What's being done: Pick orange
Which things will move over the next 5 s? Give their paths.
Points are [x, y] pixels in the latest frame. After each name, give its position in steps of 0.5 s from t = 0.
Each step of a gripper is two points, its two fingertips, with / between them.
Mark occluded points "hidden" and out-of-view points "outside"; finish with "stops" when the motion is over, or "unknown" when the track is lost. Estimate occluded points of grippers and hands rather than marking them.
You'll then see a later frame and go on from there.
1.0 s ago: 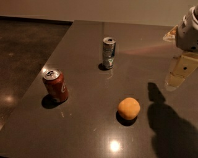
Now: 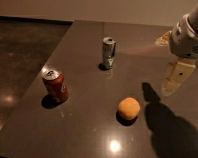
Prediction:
orange: [129, 109] [129, 109] [129, 109] [129, 109] [129, 109] [129, 109] [129, 109] [129, 109] [129, 109] [133, 102] [137, 85]
robot gripper: [156, 43]/[166, 94] [150, 45]/[164, 98] [145, 48]/[163, 102] [138, 52]/[159, 108] [127, 59]/[149, 117] [128, 71]/[151, 126] [124, 79]/[147, 130] [118, 87]/[139, 132] [120, 98]/[131, 122] [123, 91]/[134, 115] [127, 74]/[138, 97]

